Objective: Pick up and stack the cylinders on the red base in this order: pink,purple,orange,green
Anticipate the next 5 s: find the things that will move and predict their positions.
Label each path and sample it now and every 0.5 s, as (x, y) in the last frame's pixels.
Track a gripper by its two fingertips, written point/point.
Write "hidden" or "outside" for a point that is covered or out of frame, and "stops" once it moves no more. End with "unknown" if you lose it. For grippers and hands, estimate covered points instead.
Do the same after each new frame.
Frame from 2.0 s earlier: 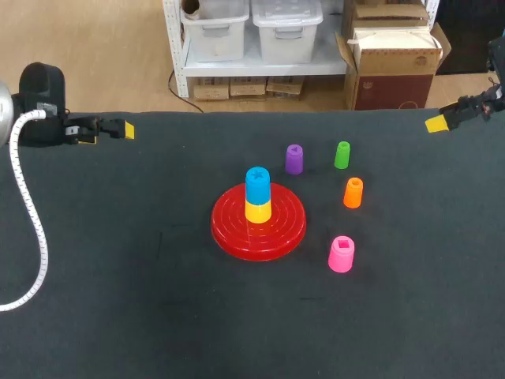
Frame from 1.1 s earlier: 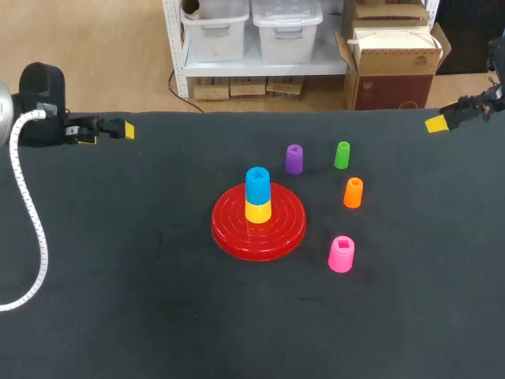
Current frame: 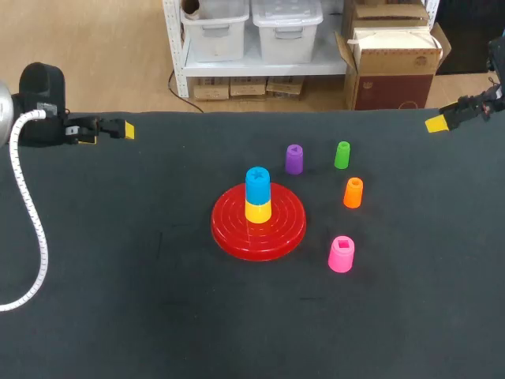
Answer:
robot's left gripper: (95, 141)/(130, 136) (95, 141)/(130, 136) (95, 141)/(130, 136) (114, 151)/(143, 166) (140, 158)/(150, 190) (146, 155)/(138, 195) (147, 158)/(141, 194) stops
robot's right gripper: (429, 127)/(441, 115) (429, 127)/(441, 115) (428, 127)/(441, 115) (429, 127)/(441, 115) (429, 127)/(441, 115) (429, 127)/(441, 115) (428, 127)/(441, 115) (429, 127)/(441, 115) (429, 127)/(441, 115) (411, 151)/(417, 133) (374, 232)/(370, 199)

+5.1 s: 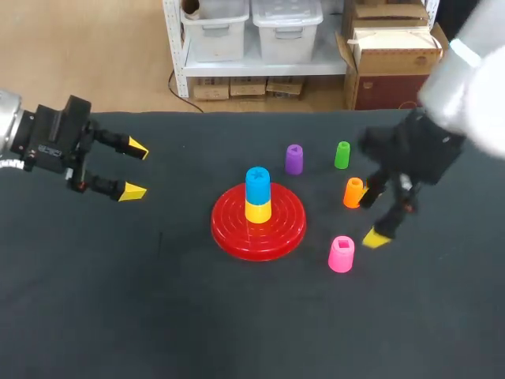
pink cylinder: (342, 254) (342, 254) (342, 254) (342, 254) (341, 241) (341, 208) (298, 160) (282, 162) (266, 163) (258, 164) (258, 167)
robot's right gripper: (367, 244)/(361, 208) (352, 264)/(347, 227) (342, 255)/(341, 222) (348, 262)/(350, 230) (348, 253)/(351, 238) (349, 210)/(353, 196) (310, 156)/(306, 141) (271, 158)/(264, 146) (265, 156)/(258, 144) (265, 156)/(258, 145) (264, 162)/(258, 152)

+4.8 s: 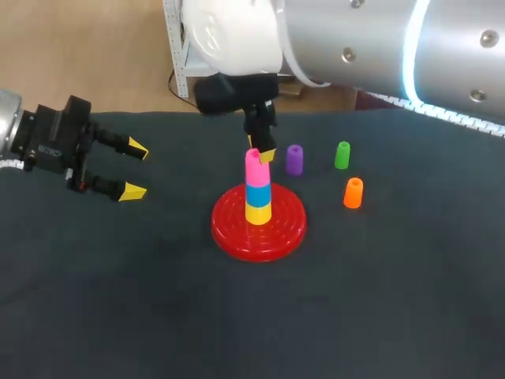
purple cylinder: (294, 159) (294, 159) (294, 159) (294, 159) (294, 159) (294, 159) (294, 159) (294, 159) (294, 159) (294, 159) (290, 140)
robot's right gripper: (265, 160)/(258, 150) (266, 159)/(260, 149) (269, 163)/(264, 152) (264, 168)/(259, 155) (289, 150)/(280, 118) (323, 128)/(321, 97) (302, 136)/(304, 106) (296, 146)/(298, 119) (295, 155)/(296, 129) (294, 154)/(295, 140) (291, 144)/(292, 135)

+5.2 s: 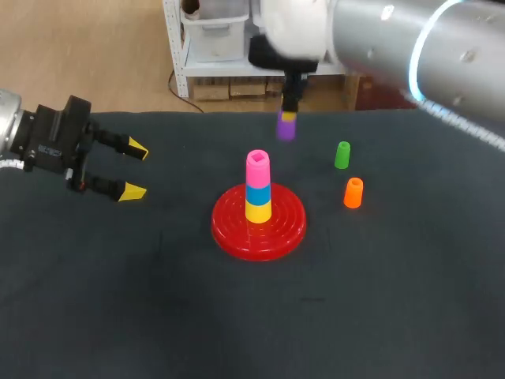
purple cylinder: (286, 125) (271, 104) (274, 114) (277, 119) (275, 125) (263, 143) (259, 145) (257, 145) stops
robot's right gripper: (286, 117)/(286, 107) (270, 98)/(261, 89) (273, 115)/(264, 106) (282, 110)/(273, 100) (275, 114)/(264, 102) (266, 136)/(255, 126) (260, 142)/(250, 132) (259, 137)/(248, 128) (257, 139)/(247, 130) (259, 146)/(249, 137) (256, 133)/(242, 118)

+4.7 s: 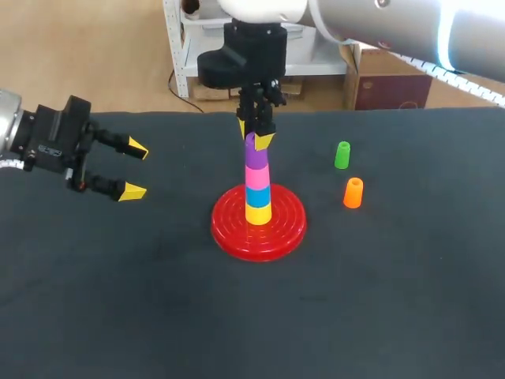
orange cylinder: (353, 193) (353, 193) (353, 193) (353, 193) (353, 193) (353, 193) (353, 193) (353, 193) (353, 193) (346, 161) (325, 115)
robot's right gripper: (259, 147)/(249, 138) (266, 118)/(248, 94) (348, 163)/(341, 133) (363, 195)/(360, 159) (362, 197)/(361, 156) (371, 197)/(374, 159) (364, 204)/(367, 169) (361, 197)/(363, 166) (356, 196)/(358, 172) (356, 175)/(358, 165) (333, 106)/(330, 94)

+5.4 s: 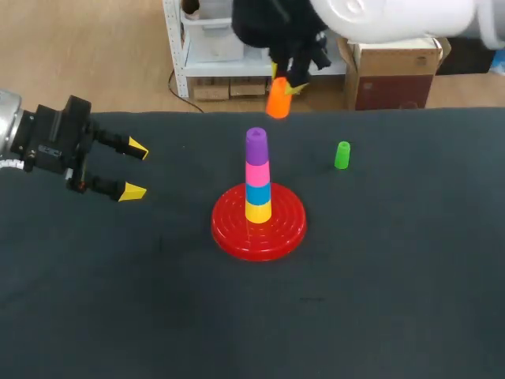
orange cylinder: (279, 98) (261, 112) (255, 118) (258, 122) (265, 126) (258, 127) stops
robot's right gripper: (288, 90)/(279, 78) (266, 104)/(254, 96) (262, 109)/(251, 102) (260, 110)/(249, 103) (271, 116)/(260, 109) (263, 121)/(253, 112) (308, 92)/(288, 61) (367, 117)/(367, 87) (354, 149)/(358, 120) (347, 155)/(350, 128) (342, 158)/(345, 132)

